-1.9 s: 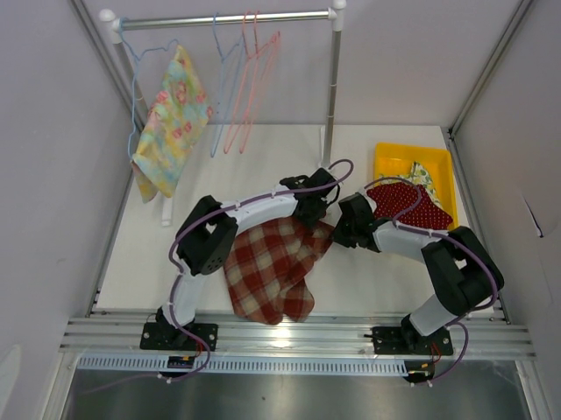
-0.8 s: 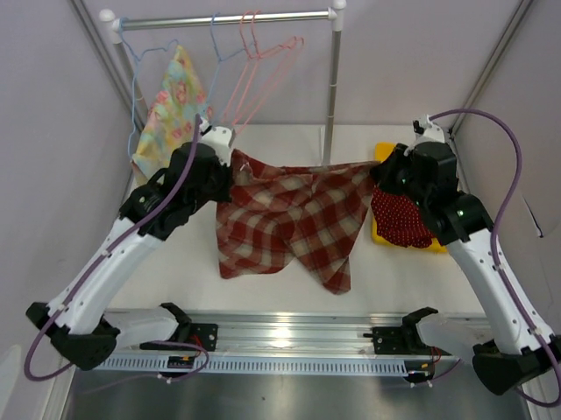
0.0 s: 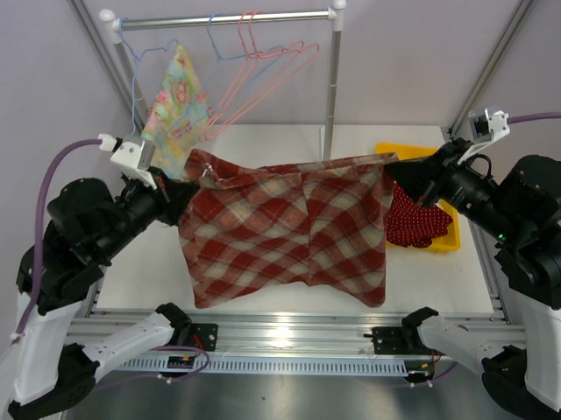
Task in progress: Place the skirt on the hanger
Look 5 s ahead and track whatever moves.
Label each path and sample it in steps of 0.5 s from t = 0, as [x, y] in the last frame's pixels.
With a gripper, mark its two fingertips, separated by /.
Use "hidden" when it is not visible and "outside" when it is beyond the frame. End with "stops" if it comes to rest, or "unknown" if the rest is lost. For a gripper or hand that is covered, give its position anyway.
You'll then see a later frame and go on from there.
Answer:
red plaid skirt: [288, 228] [276, 233] [278, 222] [283, 210] [284, 224] [285, 237] [282, 246] [278, 249] stops
blue wire hanger: [228, 81] [228, 77] [228, 80] [228, 84] [227, 82] [226, 82] [226, 82] [226, 83] [225, 83] [222, 83] [217, 77]
robot's left gripper: [197, 182]/[197, 182] [215, 180]/[215, 180] [218, 176]/[218, 176] [225, 157]/[225, 157] [228, 194]/[228, 194] [218, 232]/[232, 228] [202, 212]/[219, 210] [181, 123]/[203, 121] [206, 77]/[228, 77] [215, 80]/[223, 80] [218, 75]/[218, 75]
robot's right gripper: [387, 160]/[388, 160] [337, 169]/[337, 169] [345, 167]/[346, 167] [349, 144]/[350, 144] [345, 182]/[346, 182] [337, 243]/[352, 244] [338, 227]/[356, 231] [336, 223]/[354, 226] [335, 216]/[353, 219] stops

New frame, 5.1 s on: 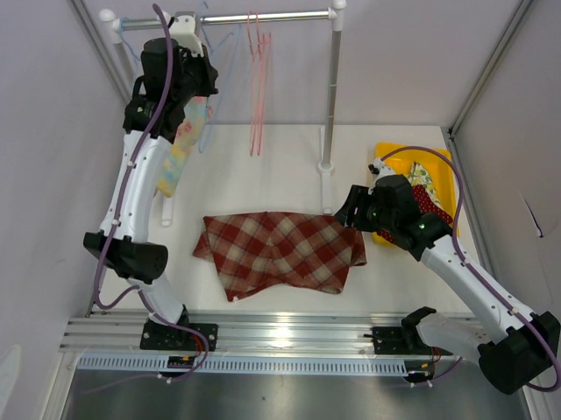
red plaid skirt: [278, 249] [278, 249] [278, 249] [278, 249] [278, 249] [278, 249] [278, 249] [278, 249] [278, 248] [283, 250] [292, 254]
blue wire hanger: [216, 76] [203, 87] [216, 151] [270, 238] [290, 281] [292, 292] [293, 292] [292, 291] [295, 280] [292, 275] [290, 272]
robot's left gripper: [216, 72]/[216, 72] [203, 86]/[203, 86] [217, 156]/[217, 156] [276, 249]/[276, 249] [293, 280]/[293, 280] [293, 290]/[293, 290] [293, 290]/[293, 290] [293, 290]/[293, 290] [294, 279]/[294, 279] [286, 275]/[286, 275] [282, 272]/[282, 272]
robot's right gripper: [335, 216]/[351, 218] [336, 216]/[351, 218] [339, 220]/[354, 221] [334, 238]/[348, 237] [335, 264]/[349, 263] [341, 287]/[354, 286] [329, 291]/[348, 291] [337, 283]/[339, 283] [340, 264]/[342, 264] [348, 264]/[349, 264] [367, 254]/[368, 254]

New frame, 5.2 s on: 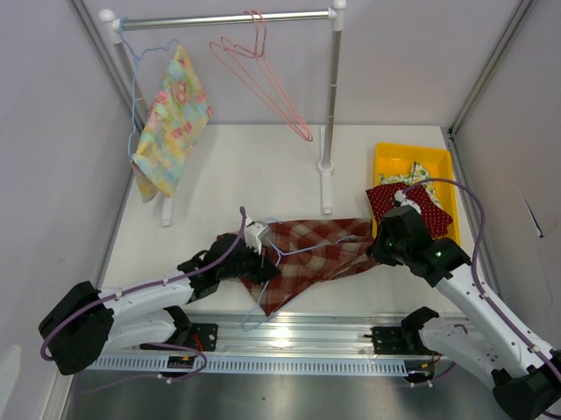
red plaid skirt: [296, 256] [296, 257] [296, 257] [296, 257] [296, 256] [297, 255] [297, 259] [296, 269] [291, 266] [288, 263] [287, 260]
blue wire hanger: [289, 271] [288, 272] [288, 272] [287, 272] [286, 272] [287, 270] [290, 262] [290, 246] [283, 230] [283, 226] [283, 222]
robot's left gripper: [279, 271]/[279, 271] [277, 272]/[277, 272] [276, 272]/[276, 272] [276, 272]/[276, 272] [276, 273]/[276, 273] [276, 272]/[276, 272] [279, 260]/[279, 260] [282, 246]/[282, 246] [279, 224]/[279, 224] [278, 220]/[278, 220] [280, 219]/[280, 219]
robot's right gripper: [370, 251]/[371, 252] [361, 246]/[374, 249] [308, 280]/[324, 276] [291, 295]/[311, 287] [301, 290]/[301, 290] [308, 274]/[308, 274] [311, 286]/[312, 286] [317, 306]/[317, 306] [304, 307]/[307, 305] [276, 298]/[295, 286] [243, 310]/[263, 291]

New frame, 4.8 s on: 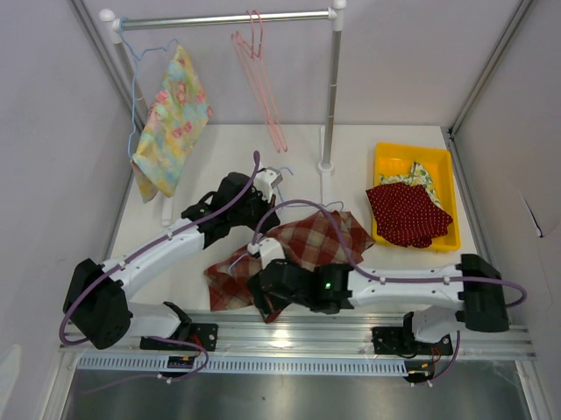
red plaid skirt: [287, 262] [287, 258] [285, 257] [281, 257] [280, 254] [280, 251] [279, 252] [277, 253] [264, 249] [235, 240] [227, 196]
blue wire hanger: [283, 224] [284, 220] [287, 214] [284, 211] [283, 211] [284, 212] [282, 213] [278, 213] [261, 207] [230, 200] [217, 146]
robot's left gripper: [278, 222]/[278, 222] [280, 217]/[280, 217] [280, 210]/[280, 210] [278, 206]/[278, 206] [279, 205]/[279, 205] [277, 211]/[277, 211] [277, 213]/[277, 213] [274, 213]/[274, 213] [256, 207]/[256, 207] [228, 200]/[228, 200] [218, 149]/[218, 149]
robot's right gripper: [256, 302]/[276, 286] [258, 296]/[263, 291] [244, 295]/[245, 294] [237, 301]/[238, 299] [240, 303]/[257, 286] [328, 202]/[346, 202] [335, 210]/[349, 210] [338, 213]/[342, 213] [344, 214]/[348, 214] [351, 198]/[356, 198] [354, 193]/[359, 194]

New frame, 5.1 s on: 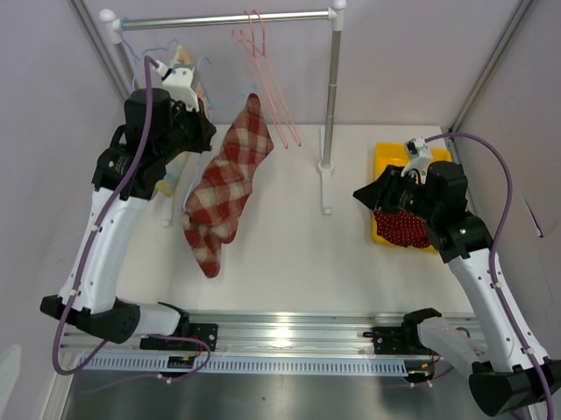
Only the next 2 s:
red plaid skirt: [224, 183] [210, 149] [199, 144] [196, 145] [200, 134]
blue wire hanger: [213, 130] [186, 92] [177, 84] stops
robot's left gripper: [214, 128]/[214, 128] [192, 89]/[192, 89] [182, 79]/[182, 79] [180, 82]/[181, 82] [158, 82]/[178, 79]

